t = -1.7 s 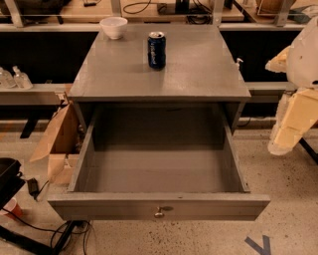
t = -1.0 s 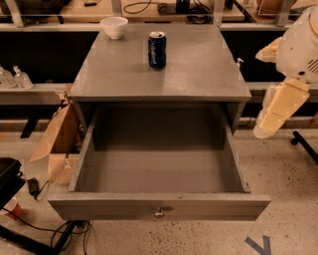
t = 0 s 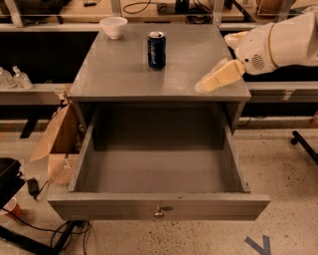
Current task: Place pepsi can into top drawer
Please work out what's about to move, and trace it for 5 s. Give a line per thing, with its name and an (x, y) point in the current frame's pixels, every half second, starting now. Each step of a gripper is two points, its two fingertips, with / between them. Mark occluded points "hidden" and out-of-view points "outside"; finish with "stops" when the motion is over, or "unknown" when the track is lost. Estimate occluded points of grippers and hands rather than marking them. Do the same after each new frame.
blue pepsi can: (157, 50) (157, 50) (157, 50) (157, 50) (157, 50) (157, 50) (157, 50) (157, 50) (159, 47) (161, 44) (148, 53)
robot gripper with yellow fingers: (199, 88)/(226, 38) (191, 80)/(221, 34) (182, 72)/(215, 30) (172, 63)/(207, 27) (158, 54)/(195, 25) (144, 44)/(182, 24) (138, 43)/(173, 28) (139, 45)/(165, 34) (144, 41)/(164, 31) (145, 39)/(166, 26) (131, 50)/(155, 33)

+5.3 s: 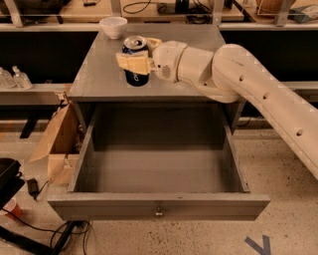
blue pepsi can: (136, 61) (122, 82) (115, 95) (116, 112) (116, 141) (117, 155) (116, 155) (116, 157) (117, 163) (117, 165) (117, 165)
robot gripper with yellow fingers: (118, 59)/(143, 39) (105, 81)/(127, 60) (98, 95)/(117, 72) (100, 112)/(116, 91) (101, 143)/(117, 122) (104, 158)/(116, 136) (102, 158)/(115, 136) (100, 161)/(111, 137) (102, 169)/(112, 134) (104, 169)/(115, 126) (103, 151)/(110, 113)

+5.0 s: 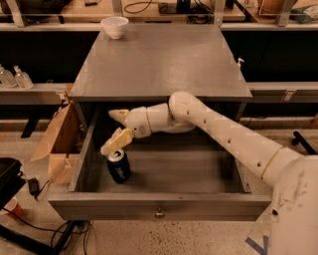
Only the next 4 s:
robot gripper with yellow fingers: (103, 151)/(110, 113) (104, 135)/(107, 102) (104, 108)/(109, 74) (95, 86)/(99, 64) (92, 66)/(97, 50) (100, 68)/(110, 42) (126, 57)/(139, 32) (170, 38)/(186, 17) (215, 20)/(234, 2)

